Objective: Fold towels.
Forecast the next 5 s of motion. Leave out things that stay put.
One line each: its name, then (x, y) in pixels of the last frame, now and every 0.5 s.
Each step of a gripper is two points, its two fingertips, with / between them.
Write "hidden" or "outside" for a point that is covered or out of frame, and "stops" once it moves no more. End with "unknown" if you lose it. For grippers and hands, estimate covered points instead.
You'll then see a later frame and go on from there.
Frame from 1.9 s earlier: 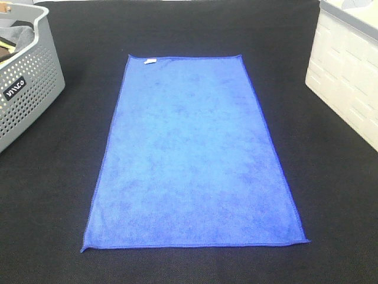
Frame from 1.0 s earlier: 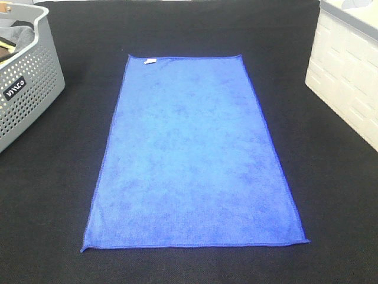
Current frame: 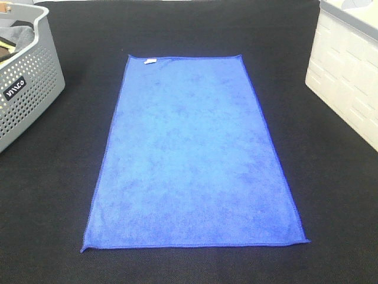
left gripper: outside outside outside outside outside (20, 176)/(0, 192) (46, 185)/(13, 201) (78, 191)/(44, 209) (106, 199)/(77, 217) (138, 194)/(110, 210) (123, 208)/(122, 212)
right gripper: outside outside outside outside outside (361, 187)/(377, 207) (330, 190)/(364, 209) (292, 191)/(333, 209) (278, 193)/(313, 208) (257, 203)/(293, 214) (270, 211)/(272, 215)

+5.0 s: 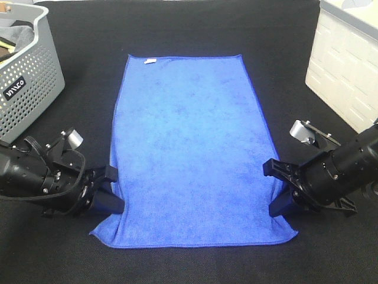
blue towel: (193, 158) (187, 161) (181, 191) (181, 170) (182, 144) (179, 124) (179, 108) (180, 112) stops
left gripper: (123, 208)/(122, 212) (96, 209)/(95, 213) (70, 258)/(68, 263) (73, 215)/(71, 221) (94, 146)/(92, 150) (104, 79)/(102, 81) (112, 54)/(110, 57) (128, 61)/(108, 67) (136, 78)/(108, 85) (128, 101)/(98, 112) (124, 118)/(92, 131)
right gripper: (270, 211)/(272, 215) (272, 210)/(274, 214) (290, 257)/(293, 263) (286, 201)/(289, 207) (267, 129)/(269, 132) (248, 82)/(250, 85) (242, 63)/(244, 66) (232, 72)/(252, 77) (232, 86)/(261, 92) (243, 103)/(273, 111) (247, 117)/(277, 125)

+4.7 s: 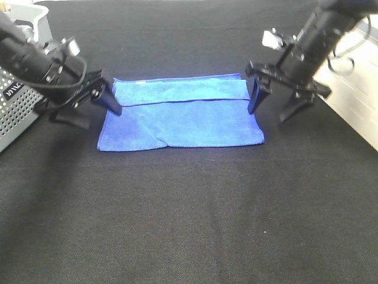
blue towel: (180, 114) (180, 114) (181, 114) (181, 116) (178, 144) (177, 152) (174, 139) (173, 132) (174, 133) stops
left gripper: (120, 114)/(89, 127) (128, 123)/(95, 135) (135, 132)/(101, 144) (123, 150)/(113, 154) (97, 184)/(93, 185) (85, 183)/(82, 185) (96, 139)/(93, 141) (109, 122)/(94, 125) (120, 128)/(85, 135) (119, 133)/(91, 138) (110, 137)/(107, 137)
right gripper: (250, 112)/(281, 121) (244, 121)/(273, 128) (238, 130)/(265, 136) (244, 136)/(252, 137) (260, 167)/(263, 168) (267, 170)/(271, 172) (256, 132)/(259, 133) (245, 116)/(258, 120) (239, 121)/(269, 130) (236, 122)/(273, 133) (236, 121)/(273, 132)

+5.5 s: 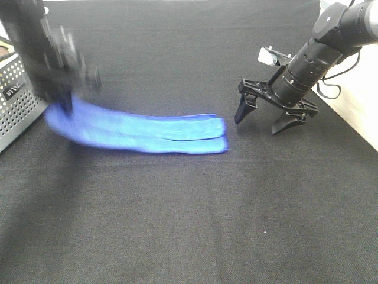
blue towel: (139, 131) (163, 126) (175, 132) stops
left gripper: (71, 111)/(67, 112) (144, 85)/(138, 87) (210, 102)/(183, 112) (206, 79)/(174, 92) (150, 62)/(120, 73) (144, 67)/(113, 77) (142, 78)/(109, 86) (115, 54)/(81, 56) outside outside outside
right gripper: (236, 123)/(273, 134) (237, 122)/(274, 133) (239, 112)/(278, 125) (223, 103)/(258, 121) (164, 75)/(194, 102) (152, 111)/(181, 131) (196, 119)/(224, 136) (225, 98)/(260, 108) (279, 109)/(324, 114) outside outside

